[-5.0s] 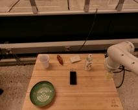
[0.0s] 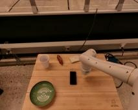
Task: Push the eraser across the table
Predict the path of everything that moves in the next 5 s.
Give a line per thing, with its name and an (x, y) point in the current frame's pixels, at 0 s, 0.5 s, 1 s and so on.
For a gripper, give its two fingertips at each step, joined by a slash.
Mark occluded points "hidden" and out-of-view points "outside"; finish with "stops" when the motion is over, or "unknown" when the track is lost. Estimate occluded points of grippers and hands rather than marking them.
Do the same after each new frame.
robot's right gripper: (83, 75)/(83, 75) (80, 76)/(80, 75) (78, 77)/(77, 76) (74, 78)/(73, 77) (73, 78)/(73, 77) stops

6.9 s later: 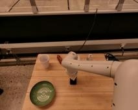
black rectangular eraser: (73, 78) (73, 78) (73, 78) (73, 78) (73, 78) (73, 78) (72, 78) (71, 77) (69, 77) (65, 76) (61, 75)
robot's right gripper: (73, 78)/(72, 78) (72, 78)/(71, 77) (72, 77)/(71, 77) (77, 76)/(76, 76) (78, 78)/(77, 77) (78, 78)/(77, 78) (77, 78)/(76, 77) (75, 77)/(75, 77) (74, 77)/(73, 76) (67, 75)/(66, 74) (63, 73)/(62, 73)

